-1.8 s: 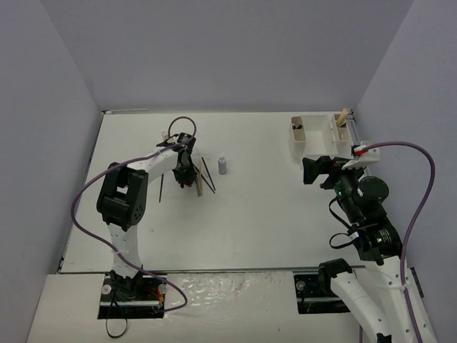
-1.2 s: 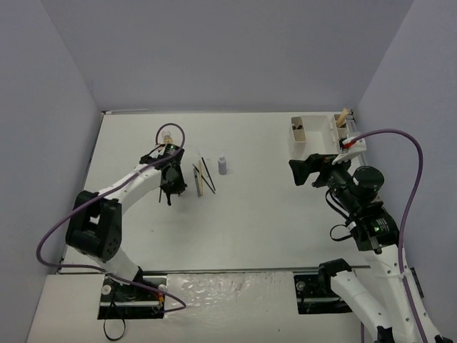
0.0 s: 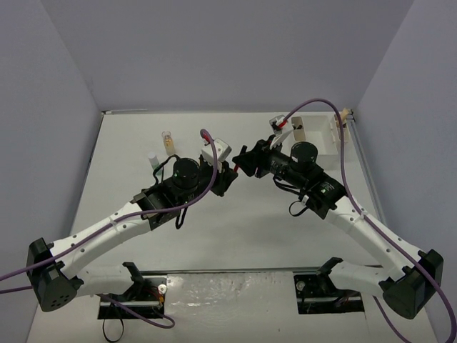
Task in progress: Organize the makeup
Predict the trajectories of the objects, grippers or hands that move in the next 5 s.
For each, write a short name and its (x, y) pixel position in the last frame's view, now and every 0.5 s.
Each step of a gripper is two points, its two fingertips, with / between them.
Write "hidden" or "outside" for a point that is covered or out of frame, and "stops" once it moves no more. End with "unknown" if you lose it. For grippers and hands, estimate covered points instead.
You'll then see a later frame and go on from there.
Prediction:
red lip gloss with black cap: (240, 159) (248, 151) hidden hidden hidden (300, 125) (301, 125) (301, 124) (301, 125) (298, 126) (297, 126)
robot's left gripper: (234, 171)/(237, 173) (222, 166)/(242, 177) (164, 162)/(192, 164) (141, 182)/(169, 182) (139, 182)/(167, 181) (139, 183)/(167, 182) (144, 192)/(171, 192) (145, 191)/(171, 190) stops
robot's right gripper: (233, 158)/(239, 155) (241, 153)/(244, 151) (288, 115)/(292, 115) (300, 102)/(303, 102) (296, 109)/(299, 109) (291, 115)/(311, 116) (313, 112)/(344, 114) (298, 127)/(324, 130) (292, 121)/(314, 125) (288, 112)/(309, 117) (278, 108)/(300, 113)

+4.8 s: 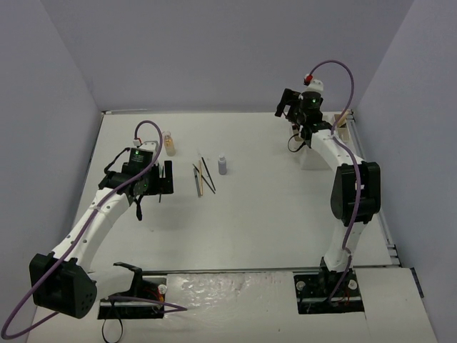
robot's left gripper: (143, 189)/(170, 188) (143, 189)/(170, 188) (143, 189)/(170, 188) (143, 189)/(170, 188) (144, 189)/(171, 188) (144, 189)/(171, 188) (145, 192)/(172, 191) (149, 197)/(173, 197) (157, 198)/(168, 198) (158, 197)/(168, 197) (166, 198)/(172, 198)
robot's right gripper: (279, 108)/(301, 112) (289, 110)/(310, 115) (297, 114)/(310, 117) (299, 122)/(308, 125) (303, 120)/(306, 121) (300, 109)/(309, 111) (294, 113)/(317, 117) (306, 139)/(335, 142) (307, 152)/(336, 153) stops

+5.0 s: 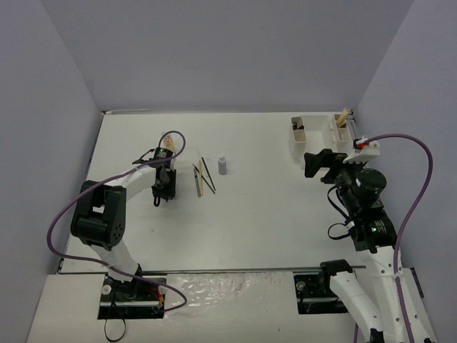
thin black makeup brush: (167, 186) (174, 185) hidden (233, 164) (241, 158) (243, 155) (249, 154) (253, 156) hidden hidden hidden
robot's left gripper: (166, 198)/(172, 198) (175, 199)/(176, 199) (189, 188)/(191, 188) (226, 186)/(227, 186) (237, 180)/(239, 181) (235, 178)/(236, 178) (241, 178)/(242, 178) (244, 179)/(247, 180) (199, 166)/(223, 171) (149, 178)/(176, 177) (144, 181)/(171, 179)
robot's right gripper: (306, 153)/(335, 155) (306, 154)/(335, 155) (285, 156)/(309, 152) (253, 152)/(270, 148) (242, 154)/(254, 151) (253, 149)/(266, 145) (246, 146)/(255, 143) (248, 147)/(249, 146) (297, 124)/(299, 124) (357, 118)/(358, 119) (366, 107)/(368, 108)

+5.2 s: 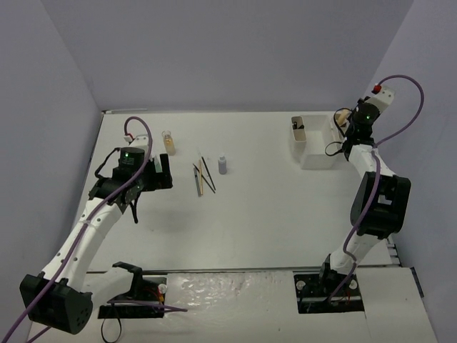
thin black makeup brush: (204, 179) (204, 179) (204, 179) (204, 179) (204, 179) (204, 179) (204, 179) (203, 181) (203, 178) (223, 165) (245, 160)
gray makeup pencil: (197, 182) (197, 182) (197, 182) (197, 182) (197, 182) (197, 182) (197, 182) (197, 182) (188, 184) hidden (161, 189)
robot's left gripper: (143, 181)/(170, 179) (142, 182)/(169, 179) (146, 184)/(172, 180) (173, 183)/(197, 179) (199, 186)/(209, 184) (205, 185)/(210, 183) (205, 185)/(209, 184) (204, 186)/(205, 186) (197, 192)/(198, 192) (221, 172)/(222, 172) (242, 173)/(243, 173)
robot's right gripper: (363, 110)/(365, 111) (352, 115)/(355, 116) (345, 114)/(367, 124) (348, 114)/(375, 128) (325, 143)/(350, 155) (323, 147)/(351, 157) (326, 149)/(355, 158) (328, 151)/(357, 161) (321, 153)/(351, 160) (282, 152)/(305, 149) (251, 152)/(266, 147)

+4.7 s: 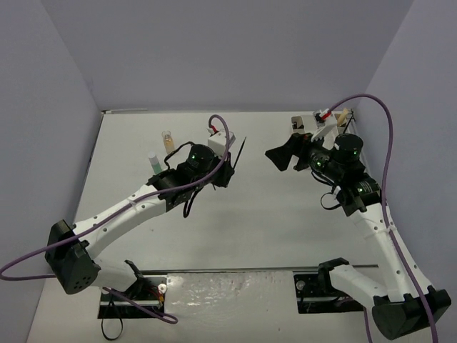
thin black makeup brush: (239, 156) (251, 164) (252, 162) (298, 144) hidden hidden hidden hidden (345, 126) stops
robot's left gripper: (232, 171)/(234, 172) (245, 173)/(246, 174) (245, 172)/(247, 173) (199, 164)/(225, 170) (143, 176)/(172, 175) (143, 186)/(171, 186) (140, 185)/(168, 185) (140, 185)/(168, 185) (161, 181)/(187, 176) (198, 186)/(220, 181) (205, 187)/(213, 184)
robot's right gripper: (266, 153)/(285, 147) (250, 149)/(261, 145) (250, 148)/(251, 147) (299, 131)/(300, 131) (362, 119)/(364, 120) (369, 106)/(371, 107) (358, 111)/(359, 112) (341, 116)/(359, 124) (356, 100)/(382, 115) (327, 142)/(352, 154) (321, 149)/(348, 159)

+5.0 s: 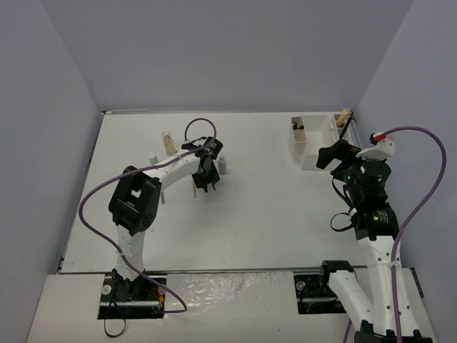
thin black makeup brush: (208, 174) hidden hidden hidden hidden (248, 154) (253, 154) (282, 140) hidden hidden hidden
robot's left gripper: (205, 187)/(213, 184) (209, 187)/(213, 185) (210, 187)/(211, 187) (207, 190)/(209, 189) (218, 169)/(219, 169) (242, 176)/(244, 177) (246, 175)/(247, 176) (219, 165)/(244, 173) (138, 170)/(167, 165) (128, 189)/(155, 183) (126, 189)/(153, 182)
robot's right gripper: (321, 149)/(348, 159) (321, 150)/(348, 160) (322, 152)/(350, 162) (318, 153)/(346, 161) (289, 148)/(310, 147) (247, 152)/(263, 147) (249, 148)/(251, 148) (268, 136)/(270, 136) (344, 115)/(346, 116) (367, 108)/(368, 109) (352, 116)/(353, 116)

